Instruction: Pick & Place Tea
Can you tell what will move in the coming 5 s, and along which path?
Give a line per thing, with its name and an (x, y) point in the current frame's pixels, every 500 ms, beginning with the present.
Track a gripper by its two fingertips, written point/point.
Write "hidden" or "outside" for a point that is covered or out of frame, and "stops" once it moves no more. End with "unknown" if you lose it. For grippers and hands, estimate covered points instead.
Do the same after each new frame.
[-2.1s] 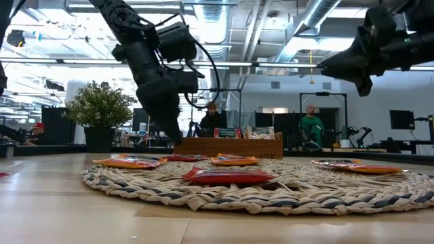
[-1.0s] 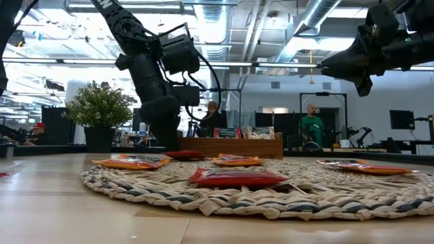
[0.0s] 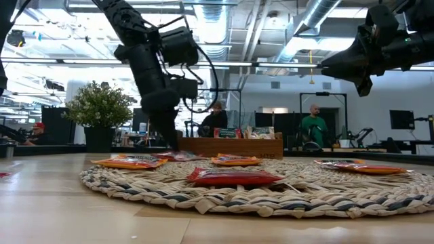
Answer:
red tea packet: (180, 157) (193, 140) (222, 104) (236, 96) (234, 110) (231, 123) (228, 128) (226, 135) (228, 131) (227, 141) (228, 140)
robot's left gripper: (178, 149)/(178, 149) (193, 120)/(193, 120) (218, 83)/(218, 83) (229, 76)/(229, 76) (228, 91)/(228, 91) (221, 109)/(221, 109) (219, 112)/(219, 112) (215, 119)/(215, 119) (219, 115)/(219, 115) (218, 127)/(218, 127) (220, 123)/(220, 123)

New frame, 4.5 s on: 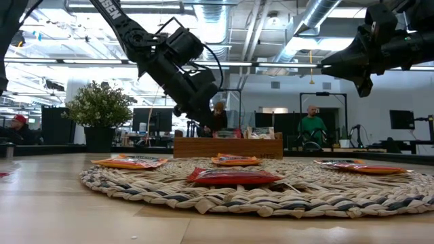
robot's left gripper: (218, 127)/(218, 127) (220, 123)/(220, 123) (219, 123)/(219, 123) (219, 123)/(219, 123) (218, 123)/(222, 123) (205, 59)/(208, 55) (110, 54)/(111, 45) (51, 92)/(41, 86) outside outside outside

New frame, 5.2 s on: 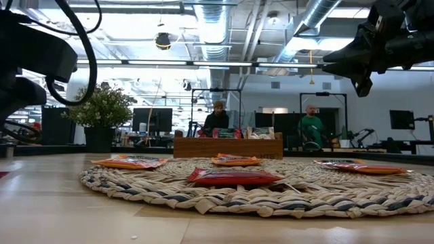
red tea packet: (1, 174) (34, 147) (67, 119) (122, 88) (211, 76) (231, 94) (229, 118) (225, 131) (227, 133) (229, 132) (230, 132)
robot's left gripper: outside outside (7, 144)/(7, 144) (127, 70)/(127, 70) (219, 62)/(219, 62) (232, 77)/(232, 77) (229, 108)/(229, 108) (226, 119)/(226, 119) (230, 117)/(230, 117) stops

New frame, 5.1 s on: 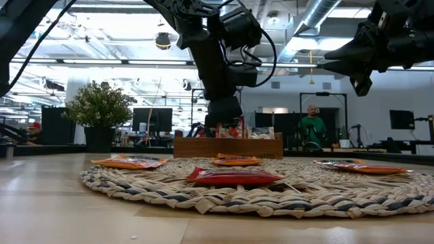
red tea packet: (230, 132) (227, 140) stops
robot's left gripper: (232, 121)/(232, 121) (232, 120)/(233, 124) (223, 92)/(223, 99) (224, 61)/(225, 57) (216, 68)/(215, 55) (211, 142)/(211, 138) (216, 148)/(217, 145) (208, 163)/(209, 162) (203, 169)/(205, 171) stops

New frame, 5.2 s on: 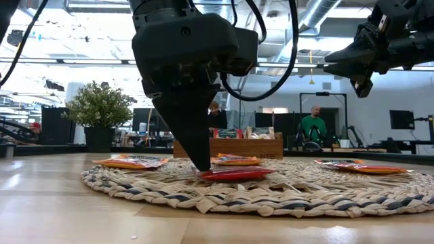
red tea packet: (235, 174) (233, 174) (233, 174) (233, 174) (233, 174) (233, 174) (231, 170) (230, 167) (226, 159) (229, 121) (239, 81)
robot's left gripper: (205, 167)/(205, 167) (201, 161)/(201, 161) (196, 163)/(196, 163) (193, 164)/(192, 165) (220, 140)/(224, 139) (210, 150)/(212, 153) (200, 174)/(202, 180) (197, 179)/(197, 180) (196, 168)/(196, 168) (206, 88)/(206, 88) (228, 65)/(228, 65)

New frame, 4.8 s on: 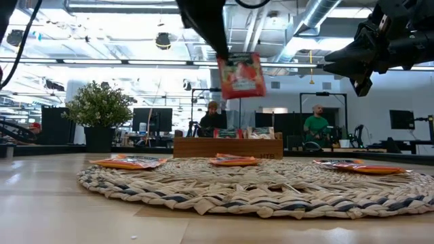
red tea packet: (241, 75) (236, 90) (233, 104) (230, 118) (228, 127) (229, 131) (228, 135) stops
robot's left gripper: (224, 57)/(224, 57) (227, 76)/(227, 76) (224, 93)/(224, 93) (224, 115)/(224, 115) (219, 115)/(219, 115) (221, 120)/(221, 120) (221, 121)/(221, 121) (221, 121)/(221, 122) (215, 112)/(216, 116) (198, 80)/(200, 78) (170, 101)/(172, 101)
robot's right gripper: (324, 61)/(322, 69) (324, 61)/(322, 69) (324, 61)/(322, 69) (324, 61)/(322, 69) (324, 61)/(322, 69) (324, 61)/(322, 69) (324, 61)/(322, 69) (324, 61)/(322, 69) (324, 61)/(322, 69) (324, 57)/(322, 65) (332, 44)/(328, 54)

